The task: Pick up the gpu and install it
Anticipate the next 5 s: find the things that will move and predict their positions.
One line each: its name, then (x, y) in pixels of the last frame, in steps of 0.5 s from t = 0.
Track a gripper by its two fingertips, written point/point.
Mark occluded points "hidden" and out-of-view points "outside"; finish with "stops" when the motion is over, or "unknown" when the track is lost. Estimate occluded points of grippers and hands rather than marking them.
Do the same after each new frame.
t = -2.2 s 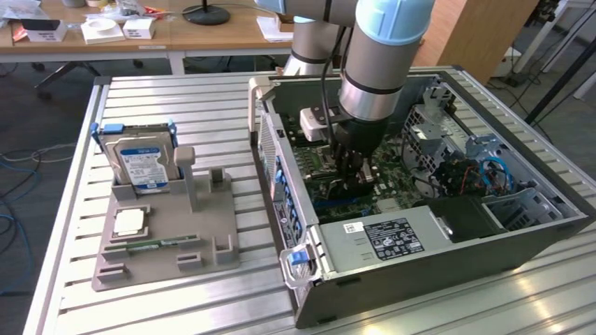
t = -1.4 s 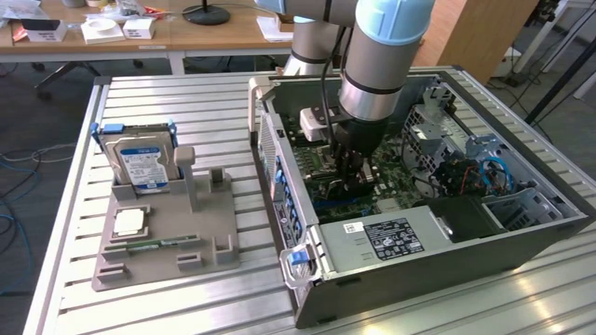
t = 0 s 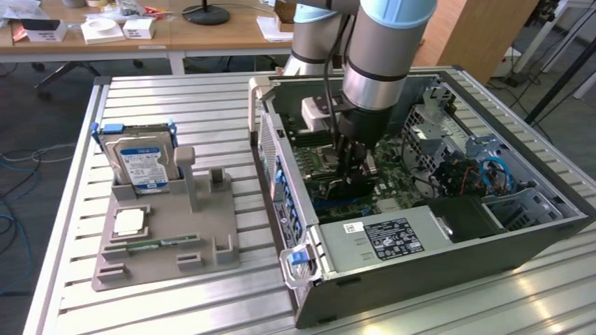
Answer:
gripper: (341, 176)/(346, 186) (342, 171)/(348, 182) (344, 166)/(350, 176) (346, 161)/(352, 171) (348, 156)/(353, 167) (349, 154)/(354, 164) (351, 153)/(357, 164) stops

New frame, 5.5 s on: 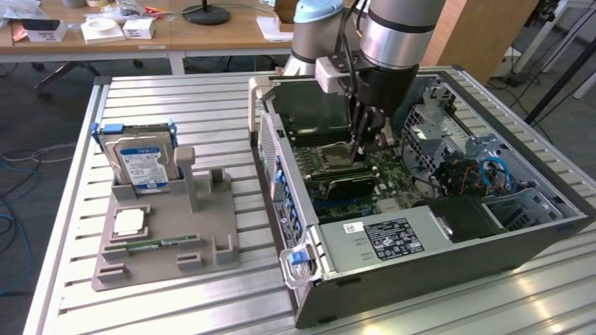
gripper: (355, 157)/(357, 160) (356, 158)/(356, 158) (357, 158)/(357, 158) (355, 158)/(355, 158) (354, 159)/(354, 159) (353, 161)/(353, 162) (352, 164)/(352, 164) (352, 166)/(352, 166) (350, 169)/(350, 169) stops

